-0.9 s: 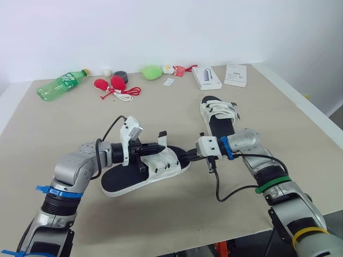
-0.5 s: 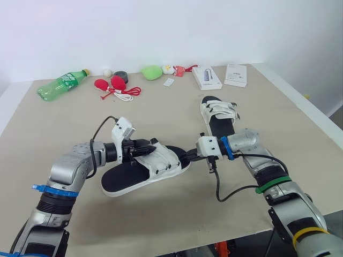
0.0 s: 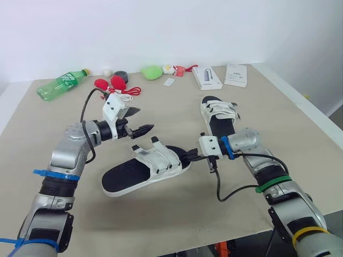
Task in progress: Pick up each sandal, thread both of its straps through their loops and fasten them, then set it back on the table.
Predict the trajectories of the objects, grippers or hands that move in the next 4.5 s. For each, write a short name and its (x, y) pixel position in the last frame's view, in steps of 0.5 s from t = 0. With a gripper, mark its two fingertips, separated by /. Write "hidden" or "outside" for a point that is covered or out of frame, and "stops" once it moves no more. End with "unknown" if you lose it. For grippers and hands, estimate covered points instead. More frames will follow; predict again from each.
white sandal with black insole: (146, 169) (146, 169) (146, 169) (147, 169) (150, 170) (150, 170) (150, 170) (150, 167) (109, 122) (106, 135)
left gripper: (140, 109)/(154, 125) (167, 143)/(168, 145) (158, 139)/(159, 141) (148, 135)/(150, 140) (138, 132)/(145, 150) (144, 136)/(149, 156) (150, 140)/(153, 163) (154, 147)/(155, 150) (111, 101)/(113, 102) (105, 112)/(107, 114)
right gripper: (180, 156)/(181, 160) (180, 156)/(181, 160) (180, 156)/(181, 160) (182, 153)/(183, 158) (191, 138)/(192, 155) (193, 137)/(196, 158) (196, 137)/(200, 161) (196, 135)/(200, 162) (191, 124)/(191, 149) (188, 125)/(188, 149)

